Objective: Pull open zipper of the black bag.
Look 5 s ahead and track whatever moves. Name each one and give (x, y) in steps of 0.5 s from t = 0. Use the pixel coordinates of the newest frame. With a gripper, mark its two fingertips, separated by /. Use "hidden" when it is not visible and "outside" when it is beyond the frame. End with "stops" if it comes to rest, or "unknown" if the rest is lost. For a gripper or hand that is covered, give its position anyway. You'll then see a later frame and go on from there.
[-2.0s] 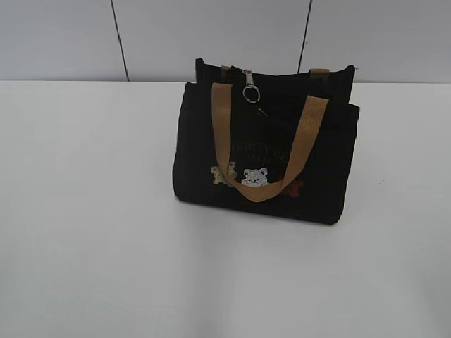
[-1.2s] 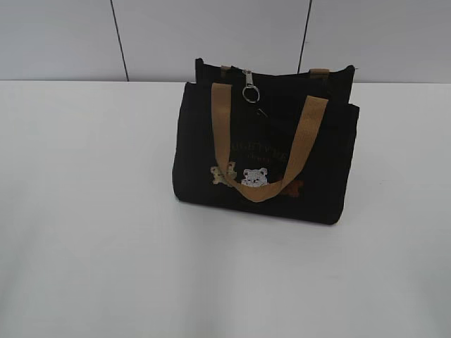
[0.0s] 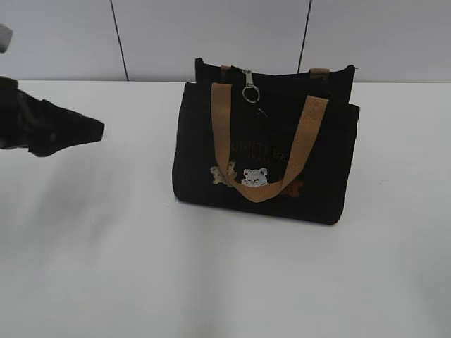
robot's left gripper: (78, 121)/(96, 129) (138, 112)/(148, 125) (177, 117)/(184, 130) (195, 130)/(199, 138) (198, 139)/(199, 140) stops
robot's right gripper: outside outside outside outside outside outside outside (345, 165)/(372, 138) (267, 96)/(287, 75) (244, 118)/(261, 101) (250, 110)/(268, 95)

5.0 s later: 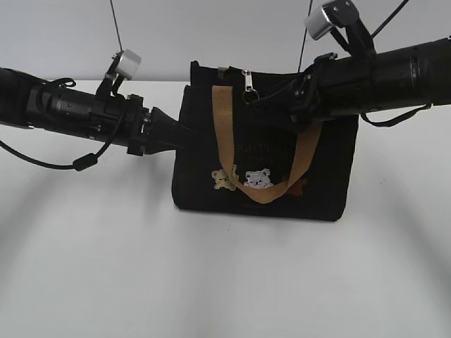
robot's right gripper: (250, 112)/(268, 97) (247, 100)/(267, 86) (242, 112)/(260, 100) (246, 101)/(255, 96) (249, 103)/(251, 102) (258, 89)/(258, 89) (273, 71)/(273, 71) (281, 72)/(281, 72) (321, 71)/(321, 71) (366, 74)/(366, 74) (354, 83)/(367, 79)

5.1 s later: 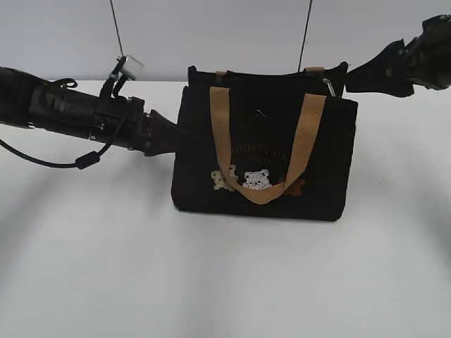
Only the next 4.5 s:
robot's left gripper: (194, 142)/(197, 145) (166, 129)/(177, 141) (134, 126)/(148, 141) (56, 107)/(78, 130) outside outside stops
robot's right gripper: (349, 86)/(369, 79) (346, 108)/(372, 94) (366, 111)/(394, 98) (416, 135)/(441, 119) outside outside stops

